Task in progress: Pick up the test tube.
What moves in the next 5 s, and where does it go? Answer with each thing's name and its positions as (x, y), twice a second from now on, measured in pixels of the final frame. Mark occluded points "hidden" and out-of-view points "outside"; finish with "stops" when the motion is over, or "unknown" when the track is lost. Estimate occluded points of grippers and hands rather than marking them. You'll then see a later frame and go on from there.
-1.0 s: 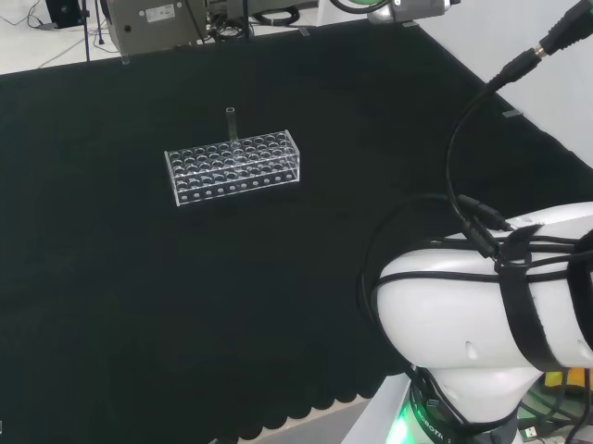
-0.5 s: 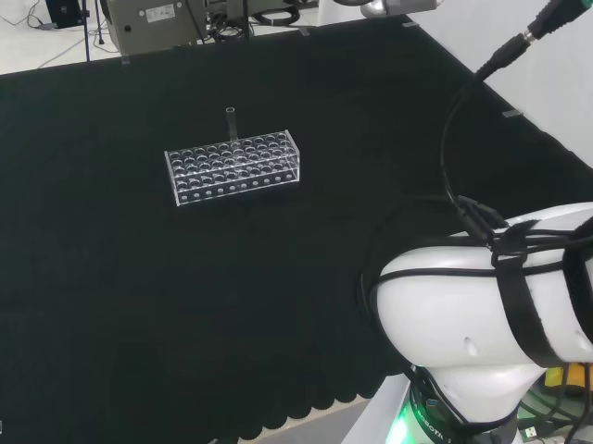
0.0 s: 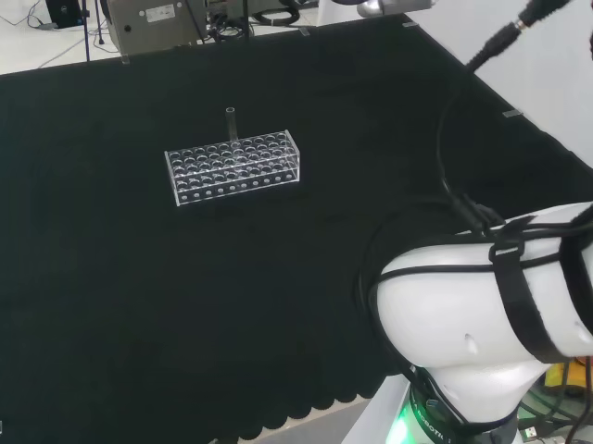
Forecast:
robot's hand: outside outside (252, 6) (241, 15) (230, 52) (224, 77) (223, 101) (230, 109) (227, 129) stops

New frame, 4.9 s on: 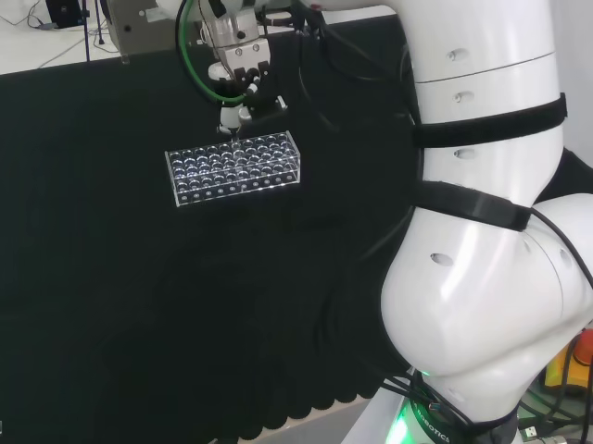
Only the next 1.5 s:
clear glass test tube: (235, 139) (229, 130) (229, 125) (229, 110)
robot's hand: (225, 127) (224, 111) (223, 107) (226, 94)

